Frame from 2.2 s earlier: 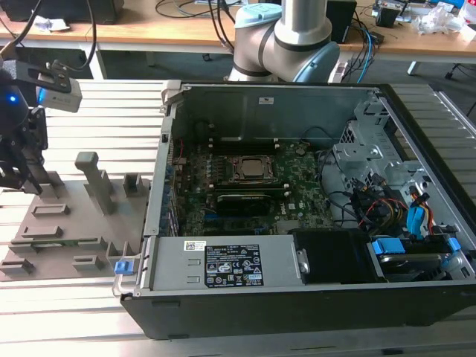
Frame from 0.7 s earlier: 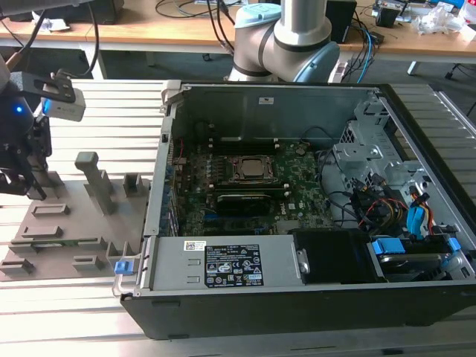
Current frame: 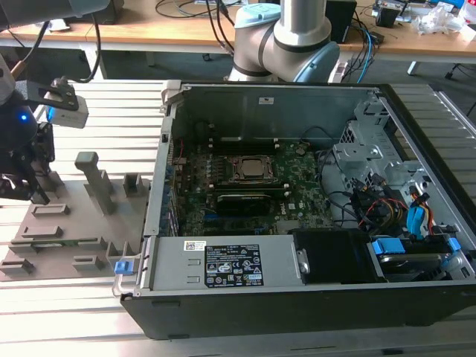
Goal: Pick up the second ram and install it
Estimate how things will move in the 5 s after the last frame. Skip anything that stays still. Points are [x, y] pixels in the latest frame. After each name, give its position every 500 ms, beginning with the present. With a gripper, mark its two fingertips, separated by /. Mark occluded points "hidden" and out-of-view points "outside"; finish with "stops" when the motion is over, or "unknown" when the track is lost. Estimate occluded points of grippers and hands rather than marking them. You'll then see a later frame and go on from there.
black robot gripper: [42, 203]/[51, 190] [44, 205]/[52, 192] [45, 207]/[54, 195] [47, 210]/[56, 197] [49, 212]/[57, 200] [50, 214]/[58, 201] [50, 218]/[58, 205] [48, 230]/[56, 216] [49, 238]/[57, 224] [52, 243]/[60, 229] [56, 248]/[62, 235]

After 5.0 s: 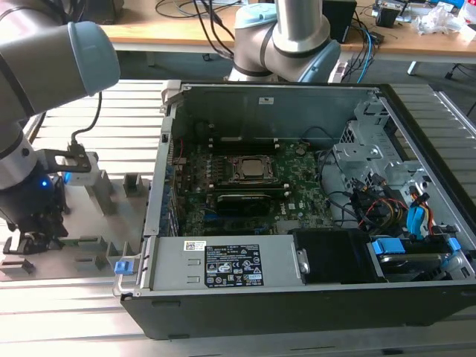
green RAM stick: [55, 244] [55, 244] [55, 245] [54, 245] [54, 245] [54, 245] [54, 245] [52, 244] [51, 241] [49, 239] [46, 237]
black robot gripper: [56, 248]/[62, 235] [57, 248]/[62, 237] [58, 248]/[62, 239] [59, 248]/[62, 240] [59, 248]/[62, 242] [59, 248]/[62, 243] [59, 248]/[61, 242] [58, 246]/[61, 241] [57, 244]/[59, 239] [55, 242]/[57, 236] [52, 239]/[55, 234]

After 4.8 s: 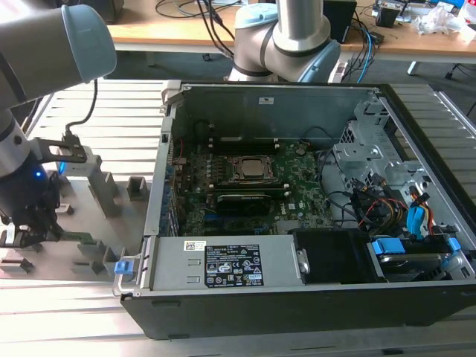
green RAM stick: [48, 238] [45, 235] [43, 232] [40, 229] [37, 225] [34, 220] [31, 216] [27, 212] [24, 208] [20, 202] [15, 197]
black robot gripper: [54, 240]/[56, 235] [51, 237]/[53, 232] [49, 235]/[52, 230] [47, 232]/[49, 226] [45, 228]/[47, 223] [41, 223]/[43, 218] [37, 219]/[39, 214] [33, 215]/[36, 210] [29, 211]/[32, 206] [25, 206]/[28, 201] [20, 201]/[23, 196]

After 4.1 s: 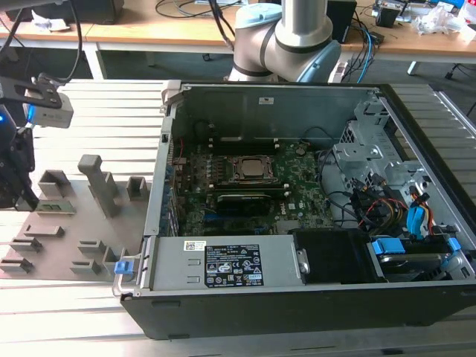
green RAM stick: [23, 207] [19, 201] [15, 196] [10, 191] [6, 185] [3, 180] [0, 174] [0, 168] [0, 162] [0, 156] [2, 149]
black robot gripper: [28, 210]/[31, 205] [24, 205]/[27, 200] [19, 200]/[22, 194] [15, 194]/[18, 189] [11, 189]/[14, 184] [6, 183]/[9, 178] [2, 178]/[5, 173] outside outside outside outside

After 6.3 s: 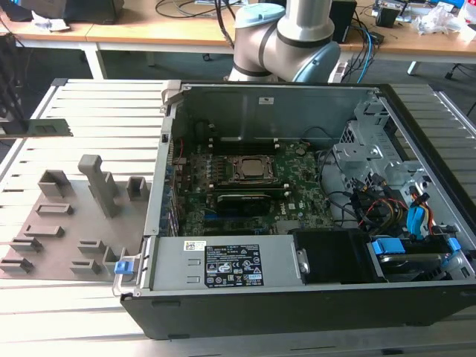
green RAM stick: [13, 129] [34, 129] [55, 129] [71, 129] [89, 129] [109, 129] [122, 129] [134, 129] [146, 128] [158, 128] [170, 127]
black robot gripper: [16, 133]/[19, 127] [39, 133]/[42, 127] [60, 133]/[62, 127] [77, 133]/[79, 127] [95, 133]/[96, 127] [114, 133]/[115, 127] [127, 133]/[128, 127] [139, 133]/[141, 127] [152, 133]/[153, 127] [164, 132]/[165, 126] [176, 132]/[177, 126]

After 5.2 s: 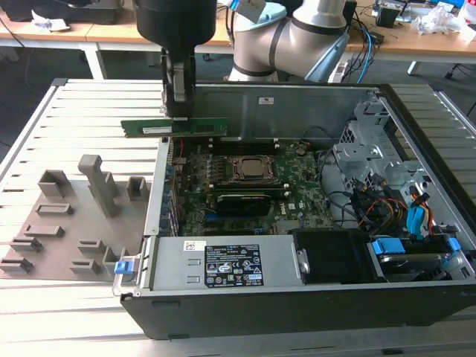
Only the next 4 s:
green RAM stick: [175, 127] [190, 127] [205, 126] [216, 125] [225, 124] [234, 123] [239, 123] [243, 123] [246, 126]
black robot gripper: [181, 132]/[181, 126] [196, 131]/[197, 125] [211, 130]/[212, 124] [223, 129]/[223, 123] [232, 128]/[232, 122] [241, 127]/[241, 121] [247, 127]/[247, 121] [250, 128]/[250, 122] [252, 129]/[252, 123]

